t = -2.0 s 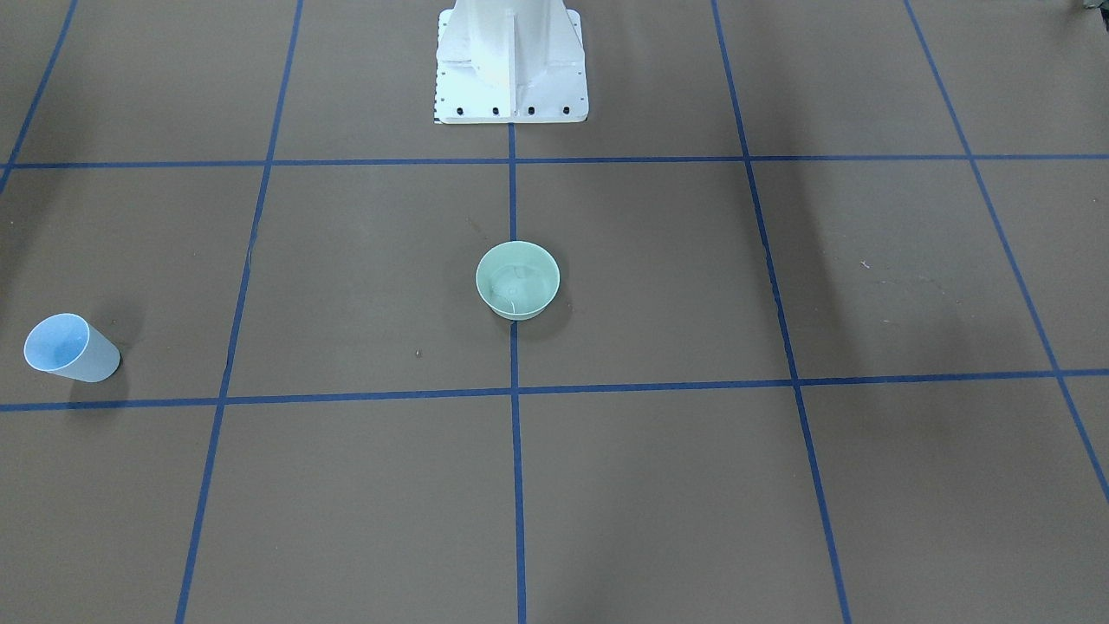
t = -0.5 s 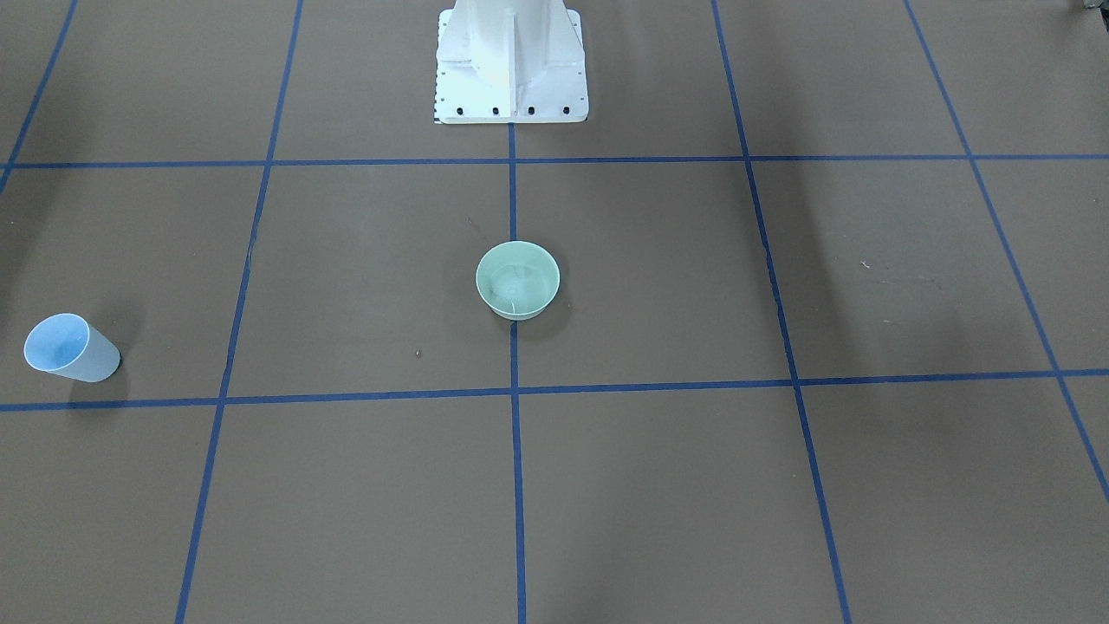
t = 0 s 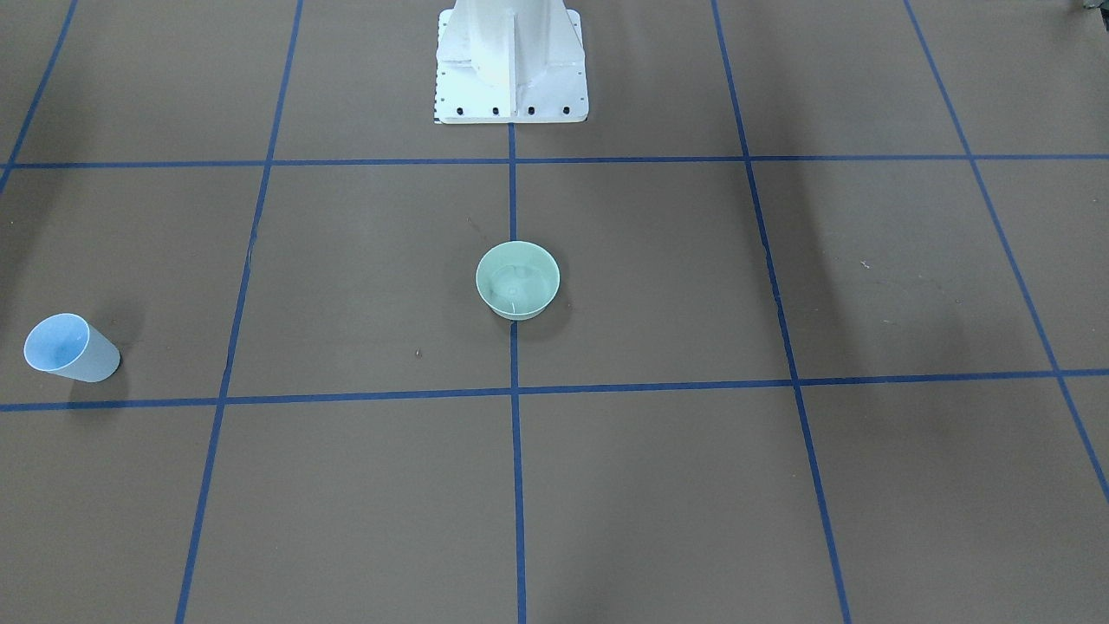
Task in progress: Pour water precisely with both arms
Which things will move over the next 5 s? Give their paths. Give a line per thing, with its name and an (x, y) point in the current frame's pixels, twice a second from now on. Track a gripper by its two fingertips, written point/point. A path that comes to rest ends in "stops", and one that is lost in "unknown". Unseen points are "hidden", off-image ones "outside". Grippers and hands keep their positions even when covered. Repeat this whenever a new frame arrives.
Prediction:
robot's left gripper: outside outside outside outside/(1075, 238) (955, 301)/(886, 282) (773, 289)/(712, 273) (658, 255)/(595, 247) (603, 267)/(542, 264) (593, 281)/(536, 279) (579, 281)/(535, 278) (551, 278)/(548, 278)

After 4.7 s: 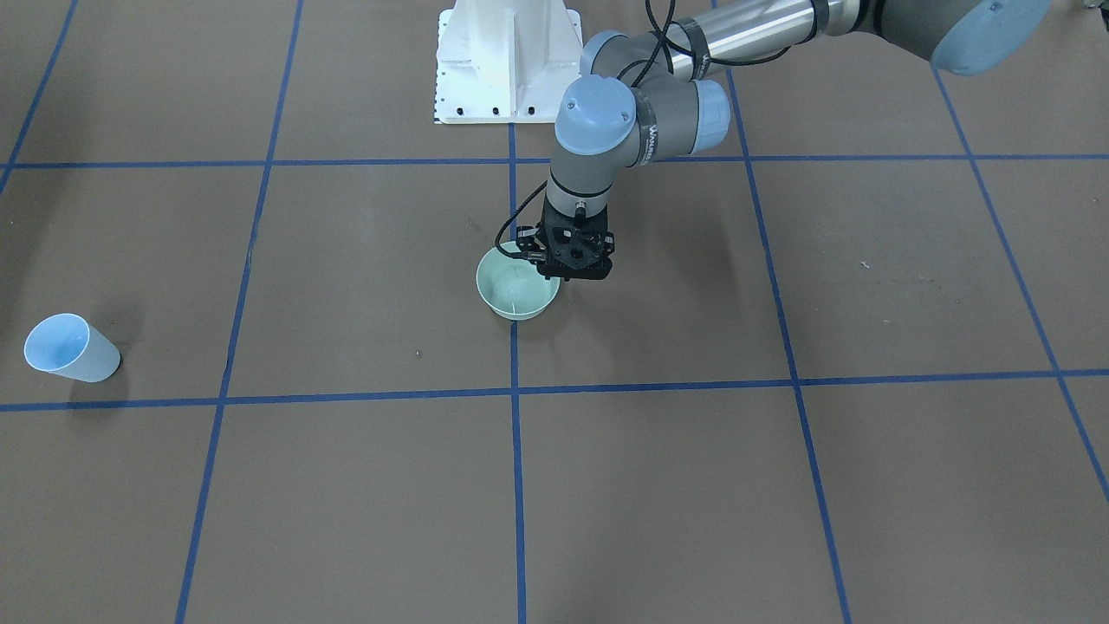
pale green bowl: (518, 281) (513, 273) (582, 268) (691, 266) (800, 263) (855, 259) (885, 255) (910, 266) stops
robot's left gripper: (568, 280)/(541, 278) (547, 276)/(546, 276) (574, 282)/(572, 282) (693, 268)/(691, 268) (827, 261)/(825, 261) (913, 250)/(911, 250) (928, 249)/(926, 250) (939, 264)/(938, 264) (948, 264)/(932, 267) (1000, 262)/(953, 269) (1090, 267)/(1037, 268)

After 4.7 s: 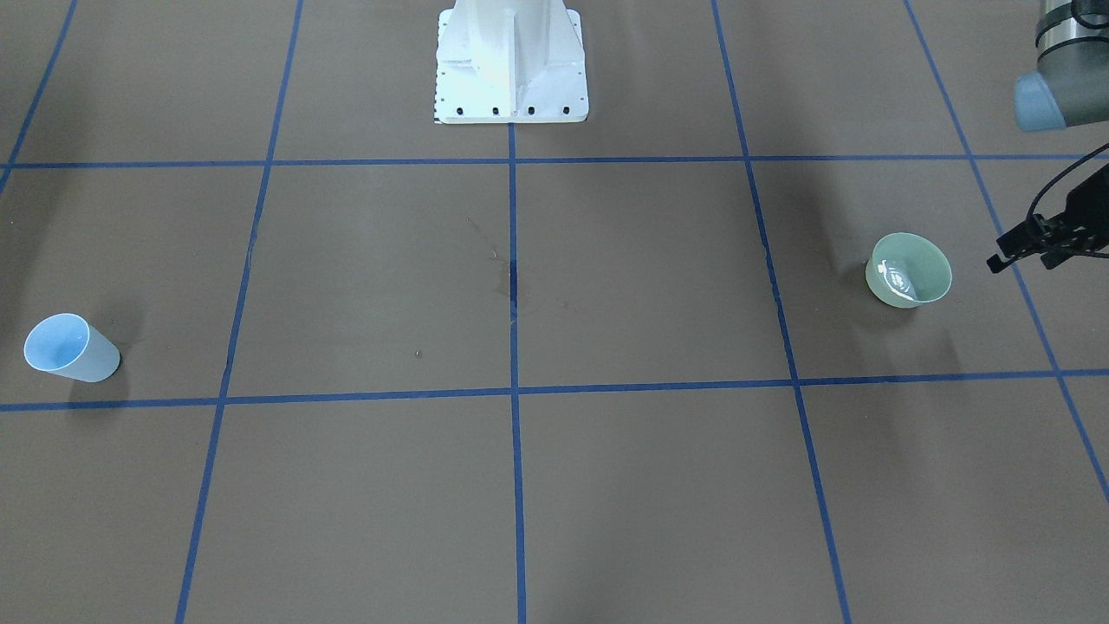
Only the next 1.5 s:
robot's left gripper: (1040, 267)/(990, 270) outside/(1074, 260) outside outside

